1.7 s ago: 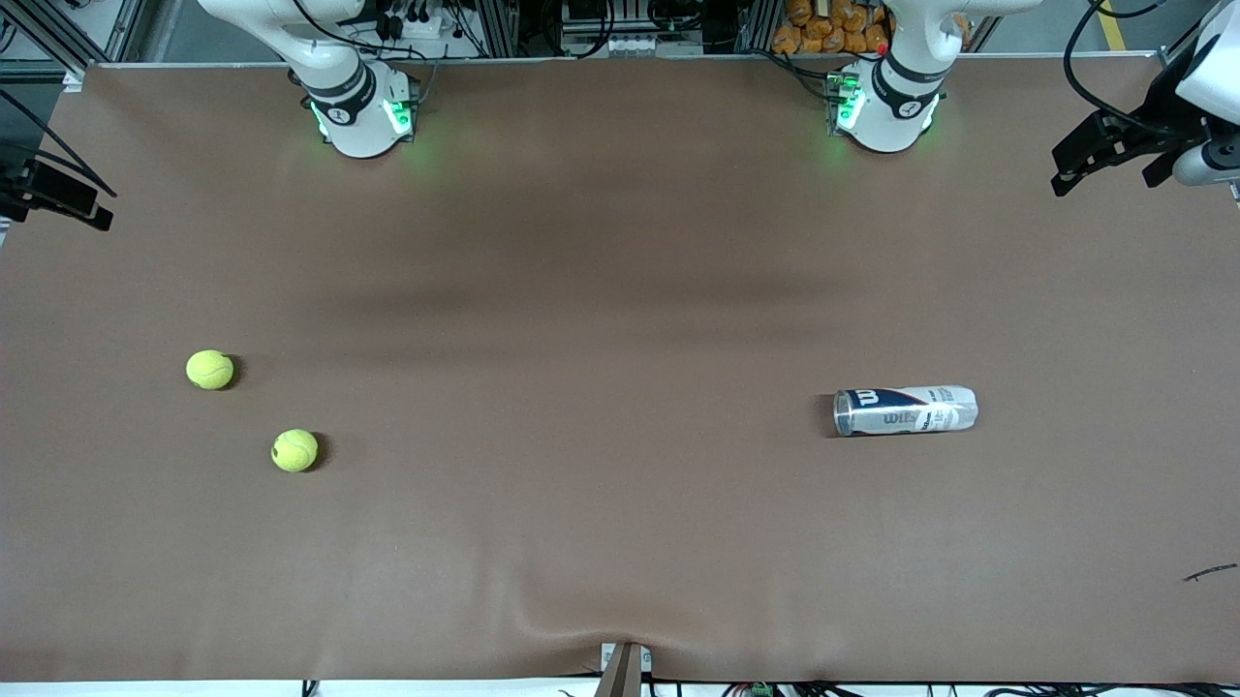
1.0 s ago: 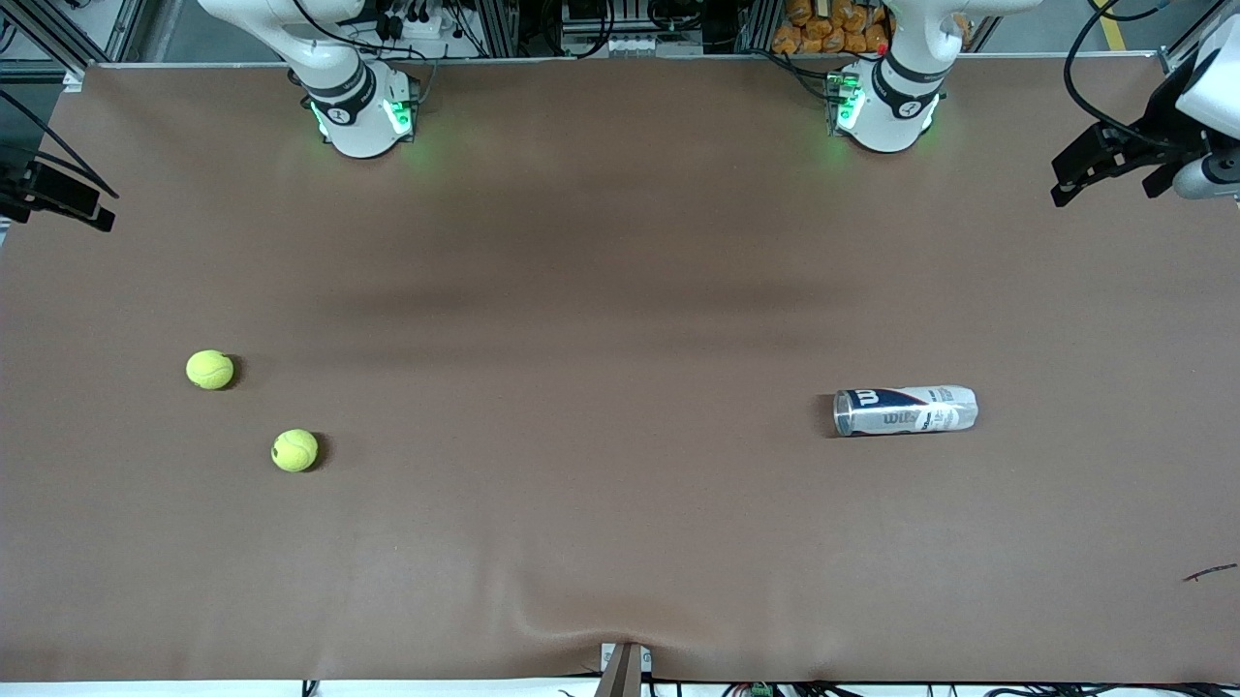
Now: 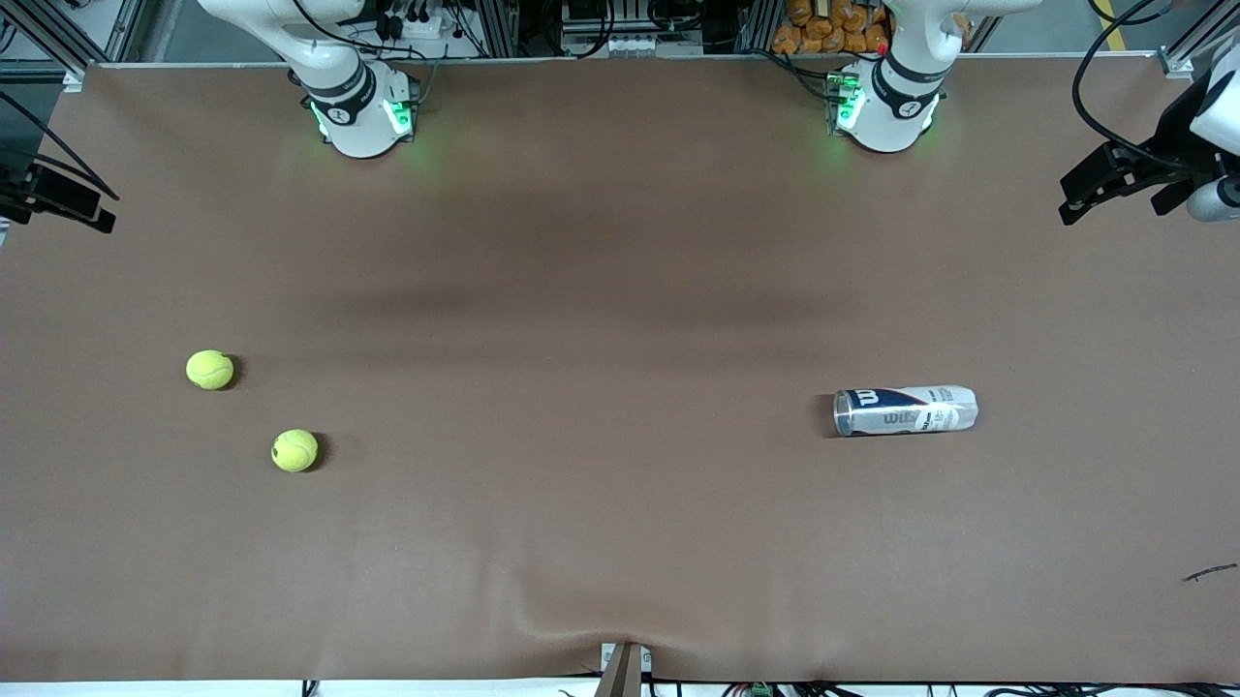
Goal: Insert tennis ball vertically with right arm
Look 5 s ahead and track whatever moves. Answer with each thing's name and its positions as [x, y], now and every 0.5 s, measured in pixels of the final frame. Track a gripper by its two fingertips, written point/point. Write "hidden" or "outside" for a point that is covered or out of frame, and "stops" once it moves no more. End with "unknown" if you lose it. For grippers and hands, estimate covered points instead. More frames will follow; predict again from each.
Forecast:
robot's left gripper: [1066, 219]/[1150, 209] [1070, 218]/[1155, 208] [1069, 218]/[1154, 208] [1062, 220]/[1146, 211] [1014, 236]/[1096, 232] [930, 256]/[1007, 261] [894, 292]/[963, 308] [887, 308]/[946, 334] [898, 323]/[945, 362] [903, 347]/[936, 392] [901, 368]/[921, 415]
robot's right gripper: [34, 217]/[110, 225] [39, 219]/[115, 227] [42, 226]/[118, 224] [79, 250]/[152, 244] [110, 257]/[183, 247] [101, 256]/[173, 247] [113, 258]/[186, 243] [140, 274]/[212, 258] [163, 299]/[231, 281] [192, 360]/[251, 325] [223, 431]/[270, 388]

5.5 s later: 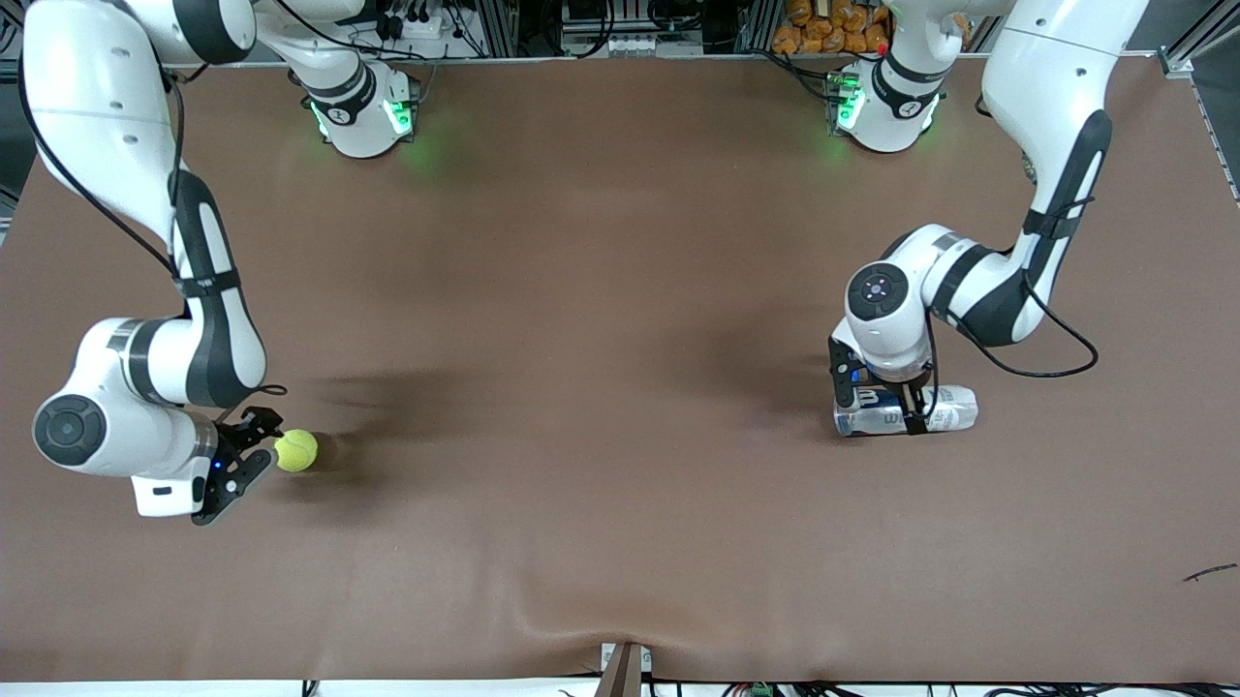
yellow tennis ball: [294, 451] [294, 451] [295, 451] [296, 451] [296, 452] [294, 457] [293, 452] [295, 424] [299, 405] [310, 388] [325, 366]
white and blue tennis ball can: [905, 410] [905, 410] [905, 410] [905, 410] [905, 411] [905, 418] [905, 425] stops
robot's left gripper: [908, 376]/[918, 425] [914, 379]/[922, 428] [907, 380]/[914, 428] [905, 383]/[911, 431] [904, 392]/[910, 436] [903, 396]/[909, 439] [903, 407]/[908, 451] [869, 413]/[876, 457] [888, 410]/[896, 457] [896, 408]/[903, 453] [905, 408]/[909, 452]
robot's right gripper: [232, 476]/[274, 434] [256, 481]/[296, 439] [274, 476]/[309, 433] [275, 474]/[307, 431] [280, 470]/[306, 435] [283, 469]/[305, 438] [280, 472]/[303, 440] [278, 435]/[306, 404] [287, 420]/[316, 390] [293, 405]/[324, 377] [313, 365]/[350, 344]

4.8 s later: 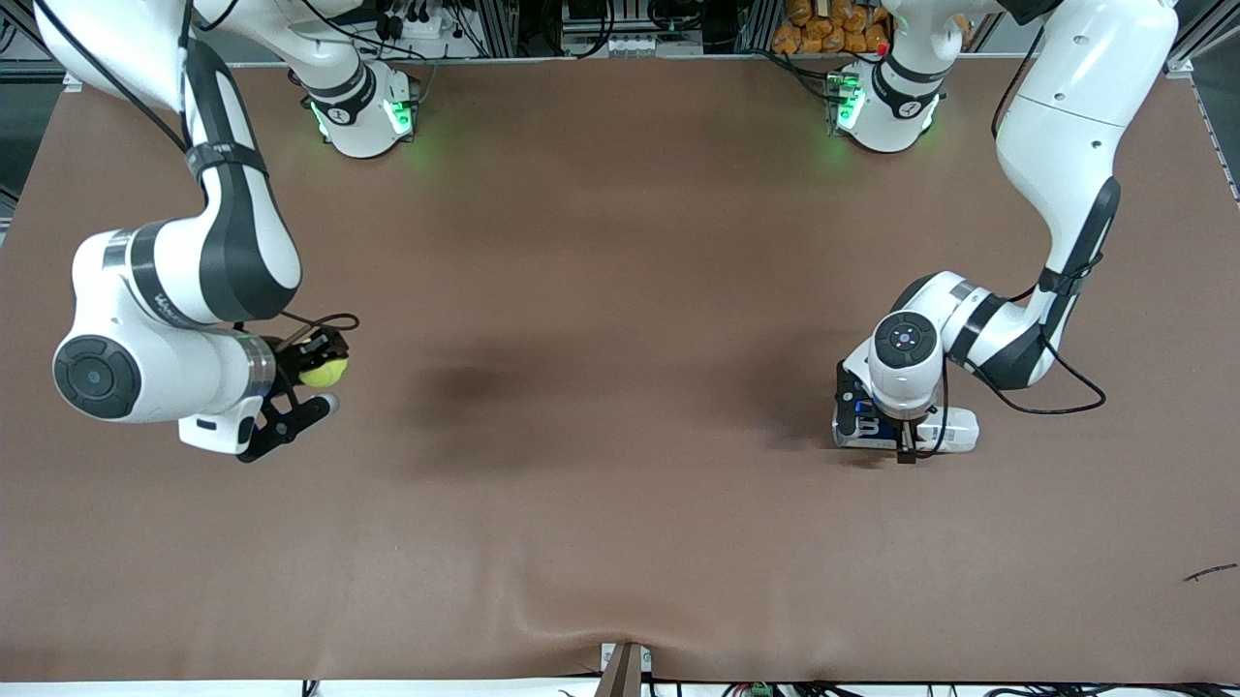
yellow tennis ball: [324, 364] [327, 372] [331, 379] [345, 344] [390, 310] [441, 332] [489, 380] [559, 387] [577, 394] [581, 401] [588, 407]
white and blue tennis ball can: [905, 428] [902, 429] [898, 430] [757, 426] [643, 430] [613, 423] [599, 415] stops
robot's left gripper: [901, 408]/[905, 452] [907, 412]/[910, 451] [899, 419]/[901, 452] [753, 415]/[760, 451] [637, 426]/[655, 461] [595, 424]/[618, 457] [578, 415]/[602, 445] stops
robot's right gripper: [305, 375]/[341, 352] [316, 364]/[355, 350] [314, 382]/[355, 375] [327, 349]/[368, 345] [370, 309]/[412, 314] [431, 337]/[465, 350] [488, 378]/[513, 398] [553, 384]/[579, 402] [562, 391]/[588, 410] [553, 387]/[592, 413] [516, 387]/[563, 406]

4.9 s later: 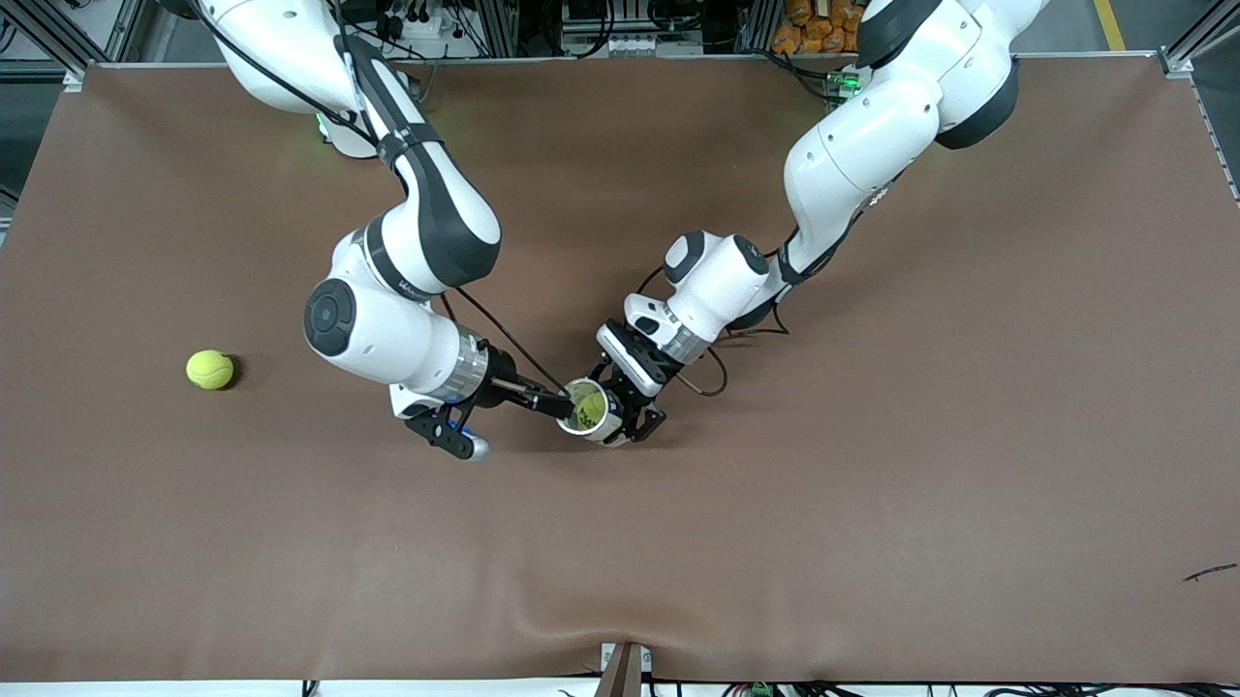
yellow tennis ball: [587, 407] [591, 409] [591, 410] [591, 408] [602, 407] [614, 407] [614, 407] [613, 405] [610, 403] hidden hidden
yellow tennis ball: [209, 368] [209, 368] hidden [209, 368] [209, 368] [212, 376] [250, 400] [363, 406] [467, 390] [525, 385] [584, 381]
robot's left gripper: [579, 414]/[603, 445] [579, 413]/[605, 446] [579, 411]/[606, 446] [581, 406]/[611, 445] [591, 401]/[622, 441] stops
robot's right gripper: [526, 390]/[571, 411] [409, 401]/[462, 407] [265, 384]/[316, 381] [189, 377]/[240, 371] [176, 370]/[223, 360] [195, 363]/[227, 356] [213, 403]/[246, 391] [359, 403]/[386, 389] [476, 371]/[507, 370] [561, 360]/[593, 370] [591, 358]/[618, 377]

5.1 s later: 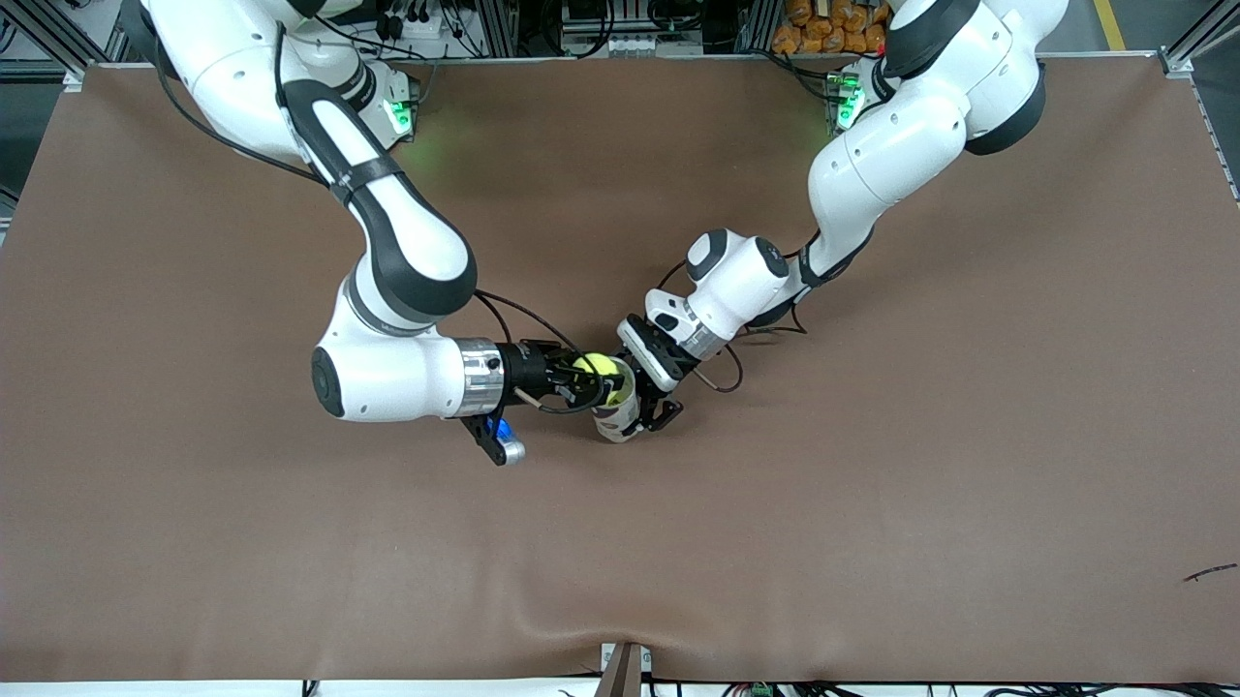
robot's left gripper: [597, 398]/[622, 434] [597, 398]/[624, 435] [597, 397]/[625, 436] [602, 393]/[632, 435] [621, 390]/[652, 431] [664, 410]/[696, 452] [719, 442]/[753, 487] [796, 441]/[833, 490] [858, 400]/[906, 446] [914, 349]/[975, 384] [974, 304]/[1048, 333]
robot's right gripper: [597, 358]/[623, 379] [612, 351]/[638, 374] [599, 351]/[635, 384] [510, 385]/[554, 404] [418, 400]/[475, 399] [290, 359]/[355, 348] [159, 305]/[233, 295] [57, 237]/[136, 233] [44, 199]/[122, 203] [49, 214]/[129, 215] [44, 213]/[125, 215]

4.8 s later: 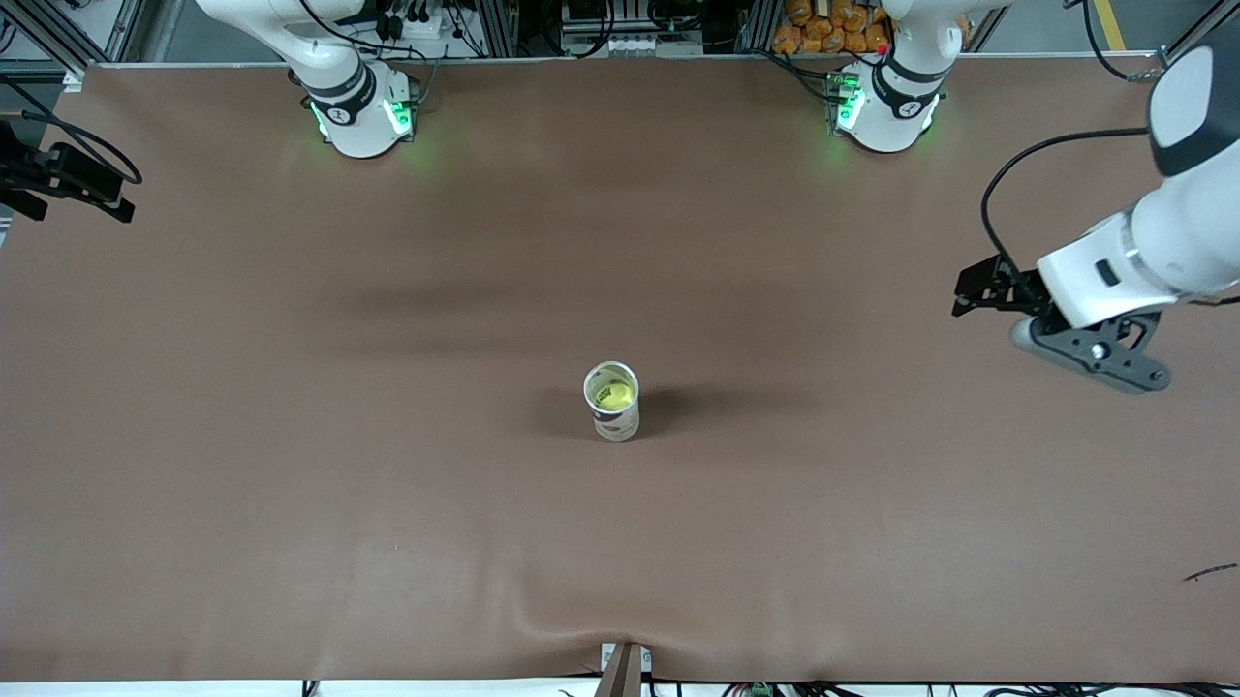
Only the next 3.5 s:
robot's left gripper: [957, 312]/[1028, 342] [1026, 271]/[1108, 294] [1037, 218]/[1123, 230] [1040, 176]/[1124, 177] [1026, 179]/[1109, 168] [1053, 182]/[1136, 168] [1081, 182]/[1164, 170] [1088, 180]/[1172, 171]

